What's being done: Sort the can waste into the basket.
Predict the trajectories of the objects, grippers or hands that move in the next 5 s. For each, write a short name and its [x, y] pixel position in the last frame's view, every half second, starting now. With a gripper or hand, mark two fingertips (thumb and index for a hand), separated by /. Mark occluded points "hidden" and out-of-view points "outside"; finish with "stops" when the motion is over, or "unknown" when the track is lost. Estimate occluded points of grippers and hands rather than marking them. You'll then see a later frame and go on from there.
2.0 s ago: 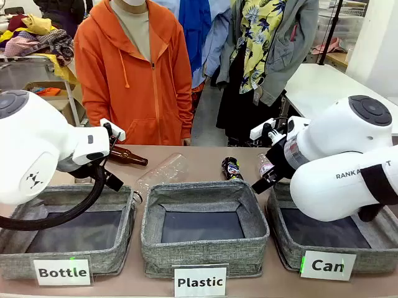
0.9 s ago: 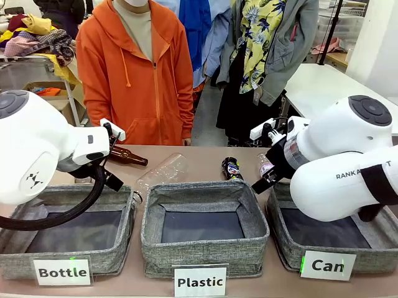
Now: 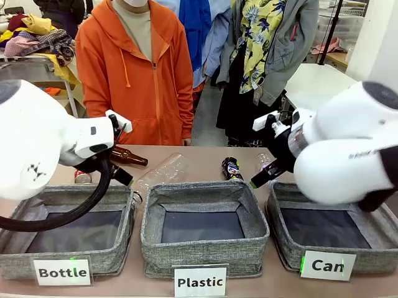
large clear plastic bottle: [161, 177] [161, 177] [161, 177] [161, 177] [161, 177] [161, 177] [161, 177] [161, 177] [161, 177] [169, 169] [177, 161]
hand on the right: [183, 146]/[188, 150] [183, 146]/[188, 150] [183, 146]/[188, 150] [183, 146]/[188, 150] [183, 146]/[188, 150] [184, 146]/[188, 150] [179, 141]/[182, 145] [165, 129]/[165, 133] [161, 161]/[173, 169] [169, 152]/[184, 158] [177, 142]/[195, 148]
robot's left gripper: [131, 181]/[109, 168] [121, 170]/[106, 167] outside/[6, 145] outside stops
robot's right gripper: [274, 171]/[253, 184] [293, 165]/[273, 157] [351, 164]/[349, 140] [391, 177]/[393, 147] [394, 178]/[395, 148] [382, 167]/[376, 139] [321, 137]/[298, 121] [294, 136]/[267, 131] [292, 135]/[264, 130] [265, 145]/[238, 143] [297, 146]/[270, 136]

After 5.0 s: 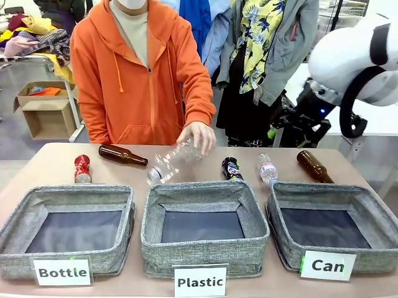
large clear plastic bottle: [177, 161] [188, 214] [205, 225] [205, 230] stops
black Pepsi can: [233, 171] [233, 171] [233, 171] [233, 171] [233, 171] [234, 170] [243, 163] [251, 157] [259, 150] [267, 143] [276, 137]
hand on the right: [177, 142]/[195, 148] [184, 186]/[193, 192] [162, 120]/[162, 125] [178, 143]/[182, 147] outside outside outside outside outside outside [255, 160]/[272, 162]
robot's right gripper: [297, 146]/[270, 136] [303, 154]/[277, 141] [285, 149]/[258, 140] [290, 148]/[263, 139] [254, 158]/[229, 157] [241, 173]/[217, 176] [239, 178]/[223, 180] [238, 179]/[225, 181] [241, 163]/[230, 164] [275, 140]/[265, 143] [276, 140]/[267, 143]

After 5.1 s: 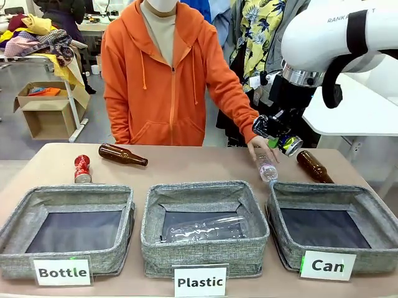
black Pepsi can: [277, 135] [277, 135] [312, 149] [314, 173] [315, 197] [317, 217] stops
small water bottle with blue cap: [268, 170] [269, 169] [248, 143] [231, 167] [214, 190] [203, 210] [212, 213] stops
hand on the right: [255, 160]/[272, 162] [256, 166]/[274, 163] [238, 135]/[251, 139] [226, 141]/[240, 147] [214, 148]/[229, 154] [204, 147]/[217, 153] [206, 129]/[210, 132] outside outside [187, 146]/[191, 149] [211, 144]/[216, 146]
robot's right gripper: [276, 140]/[267, 143] [279, 142]/[271, 146] [311, 157]/[306, 160] [341, 186]/[340, 192] [339, 182]/[336, 193] [340, 178]/[336, 193] [335, 170]/[334, 165] [336, 159]/[342, 136] [337, 161]/[343, 141] stops

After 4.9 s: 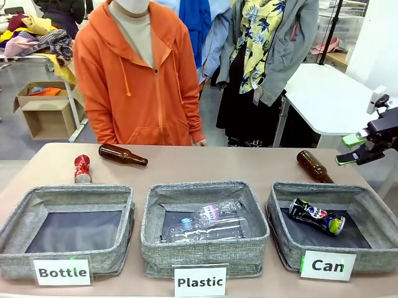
brown glass bottle: [315, 168] [315, 168] [315, 168] [286, 157] [219, 138] [158, 131] [96, 175] [62, 221] [60, 237] [63, 239] [66, 233]
hand on the left: outside outside outside outside [163, 121]/[167, 129] [153, 119]/[157, 132] [101, 167]/[96, 177] [75, 207]/[61, 212] [105, 171]/[99, 177] [152, 93]/[156, 97] [149, 94]/[152, 98]
hand on the right: [198, 147]/[204, 150] [261, 132]/[266, 133] [297, 156]/[313, 153] [272, 150]/[285, 146] [213, 128]/[223, 133] [168, 118]/[170, 132] [165, 117]/[166, 133] [167, 118]/[169, 134] [174, 128]/[176, 139] [186, 145]/[189, 148] [181, 144]/[183, 148]
robot's left gripper: outside [46, 114]/[22, 129] [58, 123]/[31, 132] [66, 137]/[40, 142] [82, 150]/[59, 152] [69, 143]/[49, 148] outside outside outside [9, 132]/outside [68, 138]/[50, 144]

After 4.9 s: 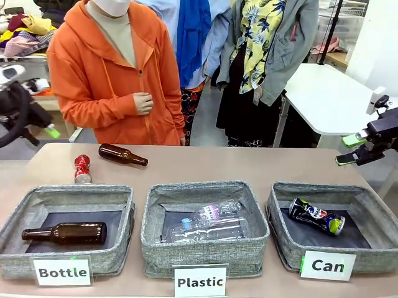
brown glass bottle: [66, 233] [66, 233] [63, 239] stops
brown glass bottle: [123, 155] [123, 155] [123, 155] [123, 155] [113, 143] [85, 189] [83, 198] [81, 207] [80, 214] stops
hand on the left: [149, 94]/[152, 97] [148, 95]/[152, 99] [141, 135]/[137, 140] [126, 153]/[125, 163] [118, 140]/[121, 150] [94, 186]/[91, 201] [119, 158]/[118, 170] [144, 131]/[145, 139] [164, 109]/[167, 114] stops
hand on the right: [181, 144]/[183, 148] [180, 144]/[183, 148] [188, 145]/[190, 149] [193, 146]/[196, 150] [193, 146]/[196, 150] [189, 145]/[191, 148] stops
robot's left gripper: [59, 136]/[43, 143] [85, 149]/[65, 153] [92, 166]/[69, 170] [53, 137]/[34, 146] outside outside outside outside [7, 126]/[1, 140] [69, 138]/[50, 145] [82, 156]/[62, 157]

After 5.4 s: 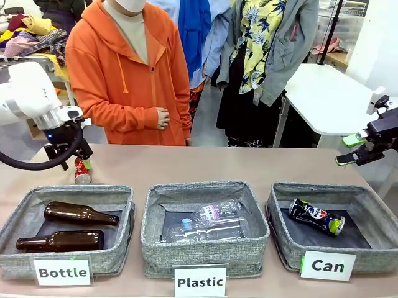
crushed red can: [82, 169] [82, 169] [81, 169] [77, 165] [58, 140] [38, 140] [25, 145] [64, 133] [171, 128] [263, 147] [308, 179]
robot's left gripper: [90, 166]/[70, 167] [89, 172]/[79, 173] [87, 171]/[85, 171] [89, 170]/[82, 171] [75, 150]/[69, 151] [47, 128]/[43, 128] [40, 145]/[37, 144] [64, 139]/[62, 138] [183, 127]/[183, 122] [281, 166]/[283, 160] [308, 185]/[308, 180]
robot's right gripper: [338, 162]/[344, 142] [338, 162]/[344, 142] [338, 162]/[344, 142] [338, 162]/[344, 142] [338, 162]/[344, 142] [338, 162]/[344, 142] [338, 162]/[344, 142] [341, 159]/[345, 140] outside outside outside

